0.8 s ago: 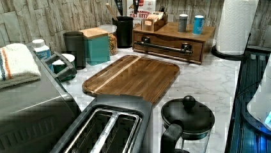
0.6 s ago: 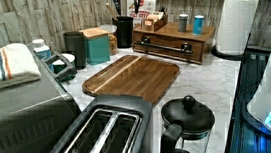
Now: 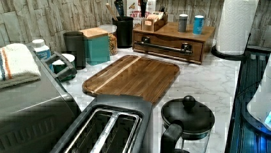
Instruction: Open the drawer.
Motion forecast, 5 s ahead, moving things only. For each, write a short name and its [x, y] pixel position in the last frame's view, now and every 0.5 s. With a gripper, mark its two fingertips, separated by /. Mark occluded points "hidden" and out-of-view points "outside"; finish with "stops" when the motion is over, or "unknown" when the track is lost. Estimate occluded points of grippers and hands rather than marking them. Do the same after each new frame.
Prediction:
black robot gripper: [123, 20]/[143, 17] [136, 23]/[150, 19] [142, 24]/[154, 19] [146, 31]/[157, 25] [149, 43]/[159, 35] [151, 48]/[160, 40] [152, 54]/[161, 45] [152, 57]/[161, 48] [152, 59]/[161, 49] [150, 60]/[160, 50] [147, 61]/[157, 52]

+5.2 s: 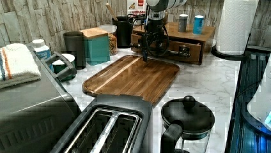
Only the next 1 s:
wooden drawer with black handle: [169, 44] [162, 50] [157, 54]
black robot gripper: [145, 62]/[156, 52] [138, 70]/[150, 59] [132, 76]/[144, 64]

